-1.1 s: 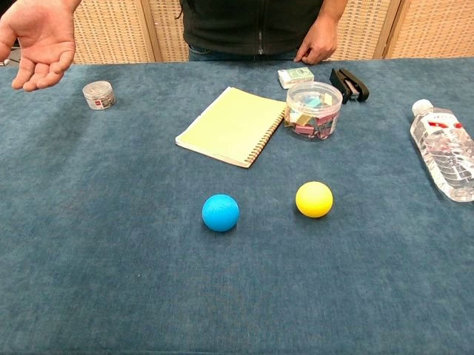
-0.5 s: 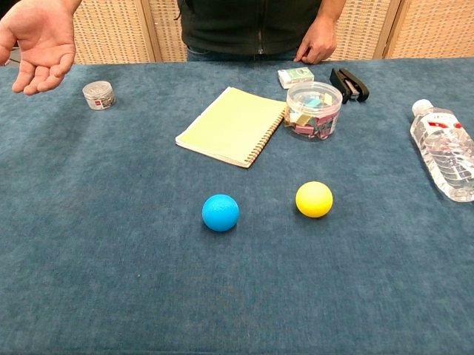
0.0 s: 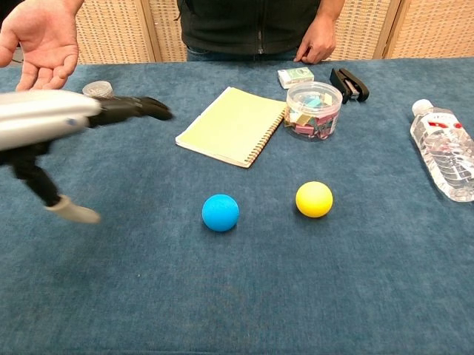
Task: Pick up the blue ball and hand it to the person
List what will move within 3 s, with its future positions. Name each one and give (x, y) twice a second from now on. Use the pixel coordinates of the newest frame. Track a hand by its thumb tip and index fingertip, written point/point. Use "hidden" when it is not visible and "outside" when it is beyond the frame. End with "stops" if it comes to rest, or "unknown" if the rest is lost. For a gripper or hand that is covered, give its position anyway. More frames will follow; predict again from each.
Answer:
blue ball: (220, 213) (220, 213) (217, 207) (190, 155) (104, 62) (39, 60) (27, 72)
five-fingered robot hand: (97, 218)/(170, 116) (187, 244)/(237, 182) (205, 244)/(239, 202) (191, 182)/(213, 152) (110, 87)/(128, 57) (53, 79)/(70, 37) (46, 89)/(68, 23)
human hand on the left: (2, 64)/(20, 92) (5, 70)/(24, 98) (3, 75)/(24, 103) (4, 80)/(25, 108) (3, 76)/(21, 103) (2, 70)/(15, 94) (2, 65)/(13, 90)

